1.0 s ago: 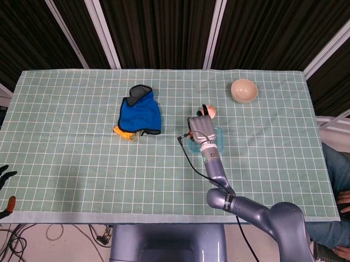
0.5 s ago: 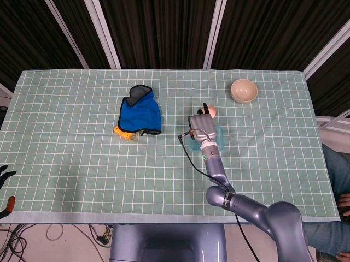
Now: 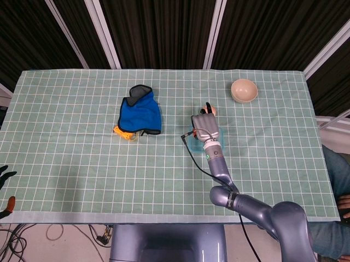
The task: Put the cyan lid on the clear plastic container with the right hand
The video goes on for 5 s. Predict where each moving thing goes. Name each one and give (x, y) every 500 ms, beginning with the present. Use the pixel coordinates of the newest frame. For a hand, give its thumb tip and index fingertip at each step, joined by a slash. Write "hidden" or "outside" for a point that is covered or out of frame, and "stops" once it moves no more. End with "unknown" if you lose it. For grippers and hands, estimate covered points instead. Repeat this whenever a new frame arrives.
right robot hand: (195, 129)/(194, 118) (195, 130)/(195, 120) (195, 130)/(194, 120) (195, 130)/(194, 120) (195, 130)/(194, 120) (195, 131)/(194, 120) (194, 131)/(193, 121) (195, 132)/(194, 121) (201, 130)/(199, 113) (224, 139)/(223, 112) (265, 169)/(268, 138)

